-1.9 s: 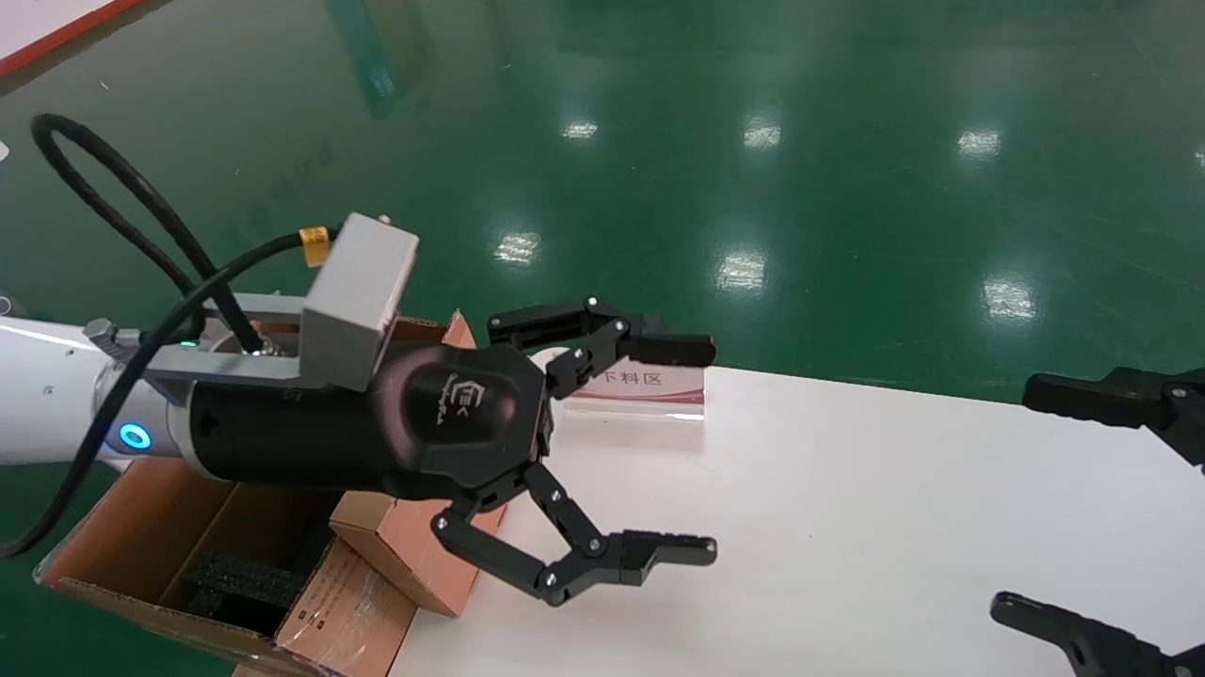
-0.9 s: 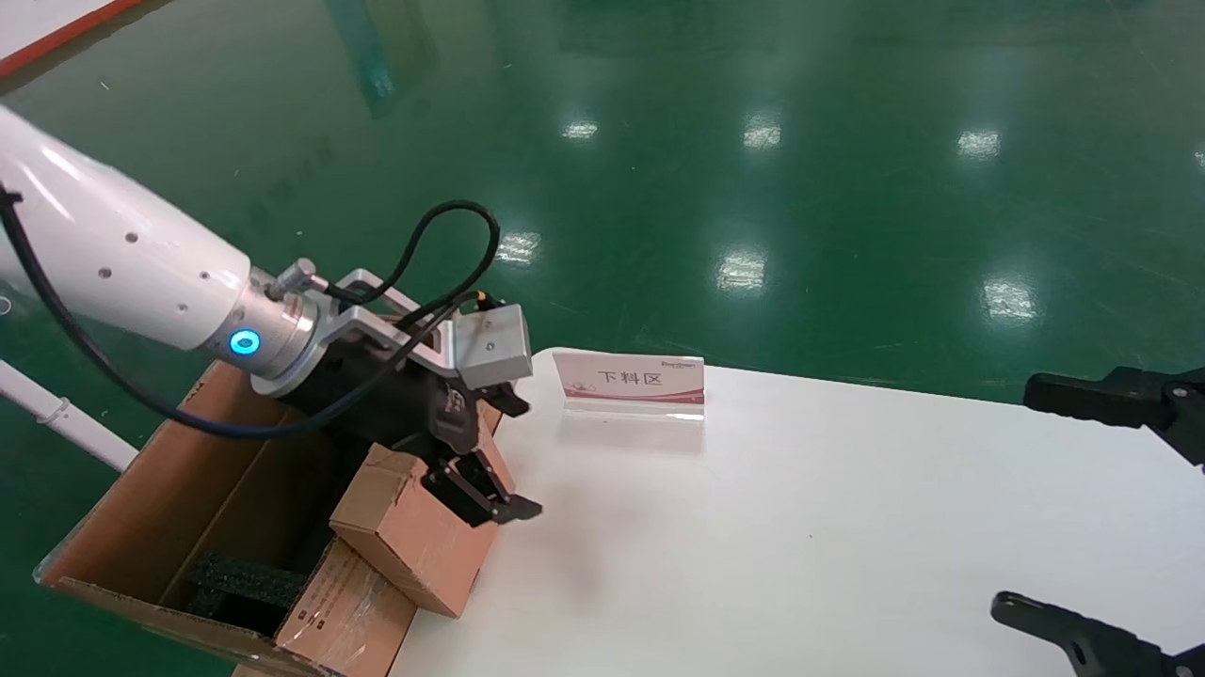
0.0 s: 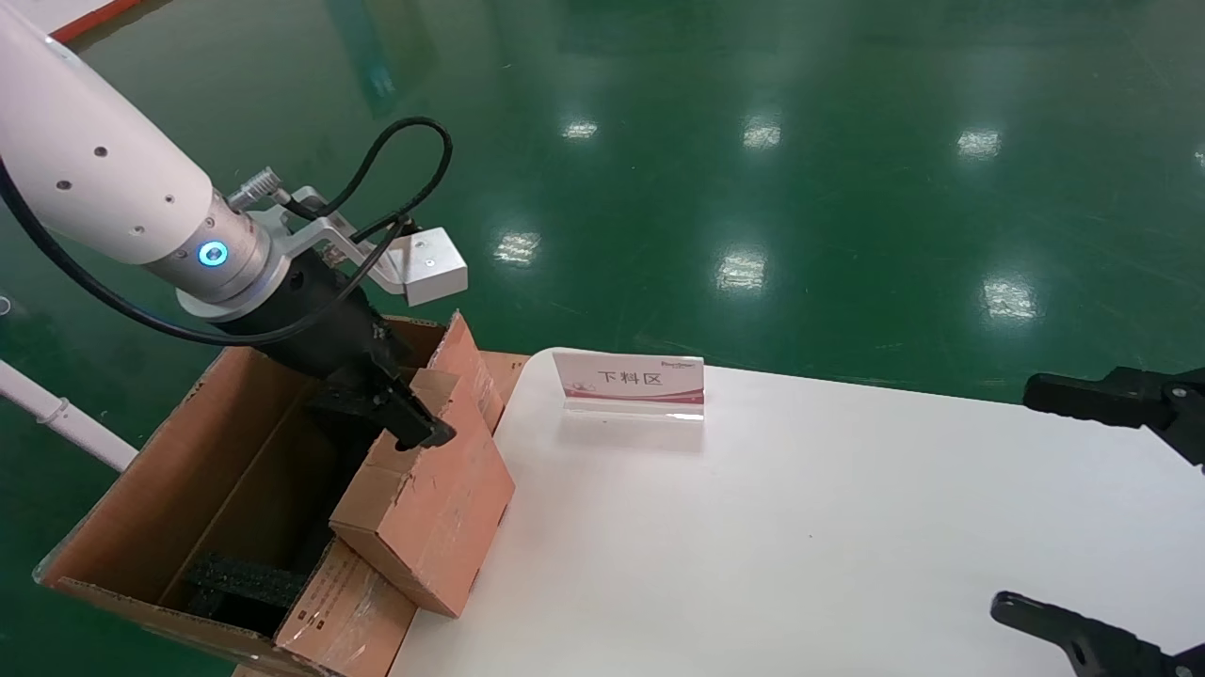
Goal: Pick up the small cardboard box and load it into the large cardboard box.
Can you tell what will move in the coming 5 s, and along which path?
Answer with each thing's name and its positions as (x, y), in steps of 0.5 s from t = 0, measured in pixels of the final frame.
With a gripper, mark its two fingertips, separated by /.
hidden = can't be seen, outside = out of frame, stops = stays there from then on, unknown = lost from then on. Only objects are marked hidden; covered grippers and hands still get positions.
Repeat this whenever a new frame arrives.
small cardboard box: (424, 495) (424, 495) (424, 495) (424, 495) (424, 495) (424, 495) (426, 496) (432, 500) (467, 451) (484, 385) (353, 390)
robot's left gripper: (459, 436)/(434, 365) (436, 477)/(410, 406) (431, 500)/(405, 429) (435, 514)/(409, 444) (432, 522)/(406, 452) (432, 520)/(407, 451) (432, 515)/(412, 457) (430, 503)/(419, 473) (456, 478)/(452, 469) (440, 276)/(437, 272) (272, 210)/(268, 206)

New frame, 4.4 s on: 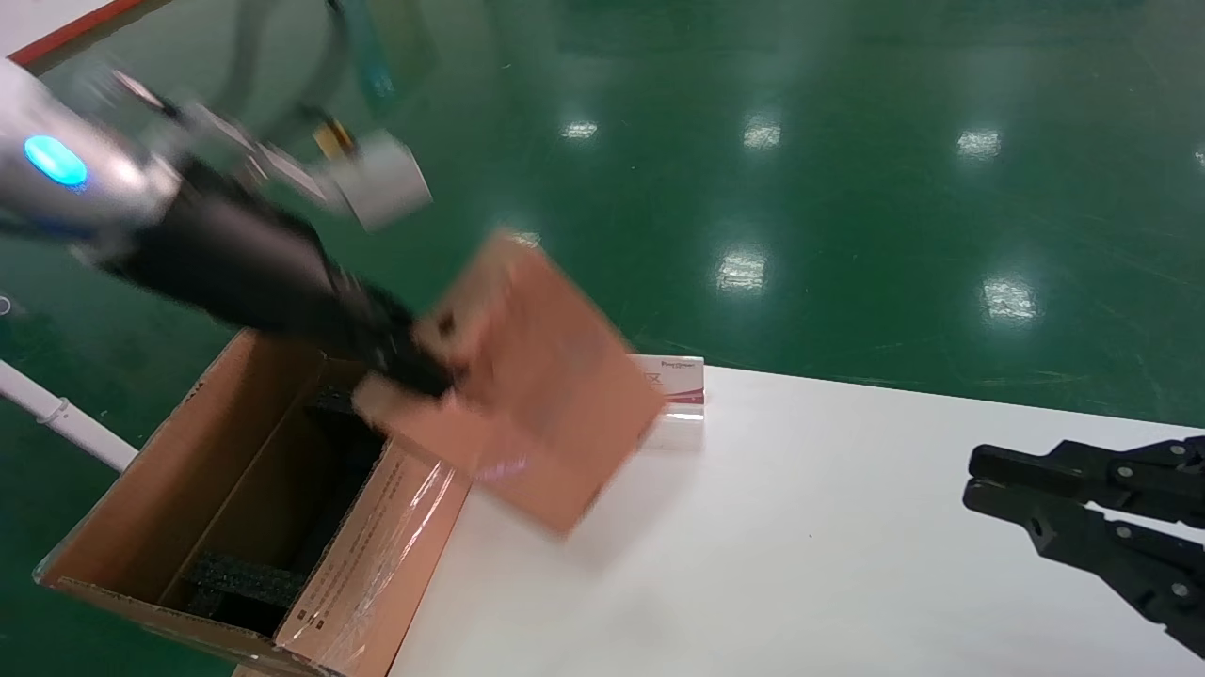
small cardboard box: (510, 384) (379, 389) (248, 394) (171, 402) (173, 416) (176, 429) (182, 437) (189, 439) (197, 439) (204, 442) (211, 448)
robot's left gripper: (463, 329)/(460, 324) (303, 195)/(299, 191) (195, 317)/(191, 314) (181, 386)/(177, 384) (173, 410)/(169, 408) (166, 413)/(162, 411) (167, 414)/(164, 411) (175, 412)/(171, 410) (182, 411)/(178, 409) (189, 413)/(185, 410) (199, 421)/(195, 418)

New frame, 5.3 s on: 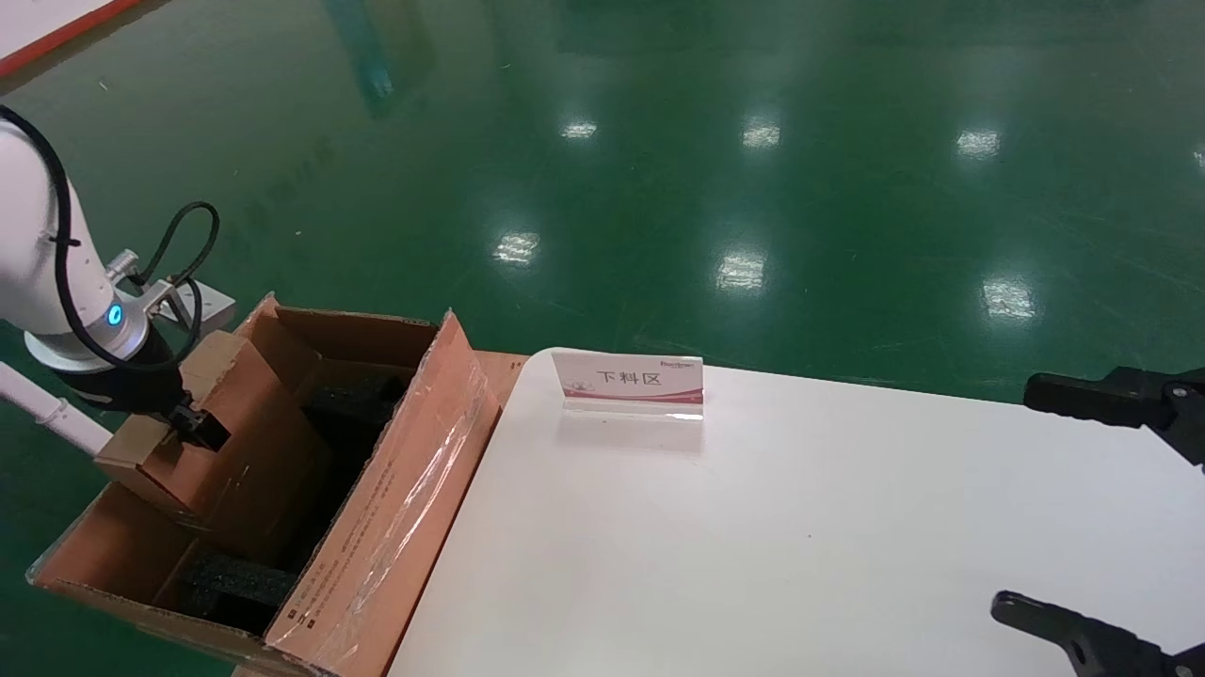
small cardboard box: (215, 453) (218, 464) (218, 464) (234, 451) (235, 456) (237, 460) (254, 481) (291, 513) (313, 532) stops
robot's left gripper: (204, 432)/(201, 429) (207, 443)/(203, 440) (215, 437)/(211, 435) (228, 429)/(225, 426) (226, 436)/(222, 434) (229, 439)/(215, 431) (245, 439)/(208, 416) (299, 383)/(243, 351) (349, 325)/(288, 291) (392, 326)/(337, 287) (508, 385)/(470, 330)

